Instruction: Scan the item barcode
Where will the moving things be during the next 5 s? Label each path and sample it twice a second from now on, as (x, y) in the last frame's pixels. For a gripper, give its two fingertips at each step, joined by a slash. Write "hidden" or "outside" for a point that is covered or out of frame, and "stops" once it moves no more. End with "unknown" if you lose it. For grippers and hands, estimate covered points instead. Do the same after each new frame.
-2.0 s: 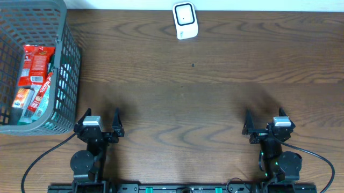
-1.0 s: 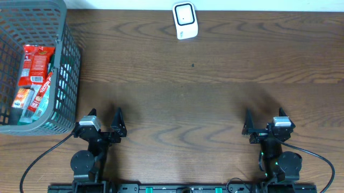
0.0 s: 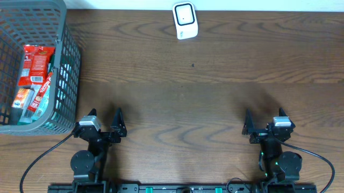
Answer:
robot's left gripper: (97, 109)/(120, 109) (97, 109)/(120, 109) (97, 109)/(120, 109) (96, 109)/(119, 109) (108, 110)/(129, 113) (86, 92)/(114, 90) (62, 34)/(90, 23) (12, 59)/(37, 38) (17, 84)/(41, 63) (29, 94)/(51, 74) (39, 102)/(60, 84)

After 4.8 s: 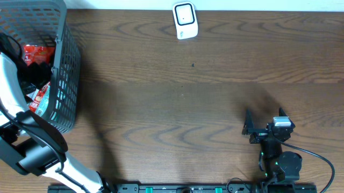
light teal packet: (41, 102) (41, 102) hidden hidden hidden (29, 52) (98, 64) (178, 84) (189, 89) (196, 92) (197, 92)
robot's left gripper: (35, 99)/(57, 81) (45, 110)/(64, 92) (49, 110)/(64, 95) (54, 105)/(60, 99) (33, 82)/(34, 80) (10, 61)/(12, 60) (111, 63)/(113, 63) (184, 83)/(186, 83) (192, 91)/(208, 90) (197, 84)/(198, 84) (204, 92)/(205, 92)

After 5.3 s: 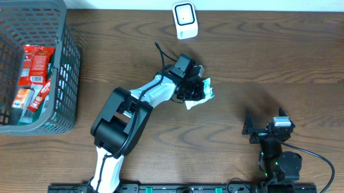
robot's left gripper: (204, 97)/(205, 97) (199, 81)/(200, 81) (183, 93)/(185, 93) (181, 93)/(182, 93) (188, 92)/(189, 92) (185, 95)/(186, 95) (178, 90)/(179, 91) (178, 96)/(180, 96) (183, 93)/(184, 93) (182, 92)/(183, 93) (187, 92)/(189, 92)

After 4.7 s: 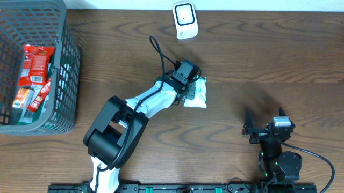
light teal packet: (196, 92) (202, 93) (203, 93) (204, 92) (208, 93) (211, 95) stops
robot's left gripper: (184, 90)/(186, 90) (191, 95)/(193, 95) (189, 92)/(191, 92) (189, 87)/(192, 88) (194, 89)/(197, 89) (199, 90)/(202, 91) (198, 88)/(213, 90) (198, 97)/(214, 98) (192, 101)/(207, 102) (189, 101)/(204, 103) (132, 48)/(152, 46)

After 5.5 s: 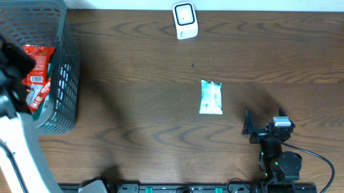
red coffee stick sachet: (41, 94) (41, 94) (41, 94) (41, 94) (42, 94) (43, 94) (43, 94) (46, 93) (32, 78) (25, 65) (66, 69)
robot's left gripper: (4, 73)/(19, 56) (25, 92)/(37, 79) (37, 99)/(50, 86) (40, 100)/(53, 88) (55, 93)/(61, 86) (43, 85)/(59, 79) (41, 85)/(58, 81) (52, 89)/(57, 88) (45, 82)/(46, 82) (20, 59)/(21, 59) (77, 68)/(78, 67)

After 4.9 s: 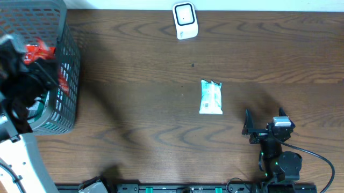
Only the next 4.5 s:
red coffee stick sachet: (54, 67) (117, 78) (150, 86) (191, 98) (198, 102) (197, 103) (194, 102) (191, 101) (191, 101) (186, 102)
robot's left gripper: (63, 64)/(64, 63) (120, 74)/(121, 74) (155, 84)/(156, 85) (198, 97)/(199, 97) (202, 104)/(203, 104) (196, 102)/(201, 102) (188, 97)/(195, 97) (184, 88)/(191, 88) (200, 98)/(201, 98) (192, 100)/(192, 101)

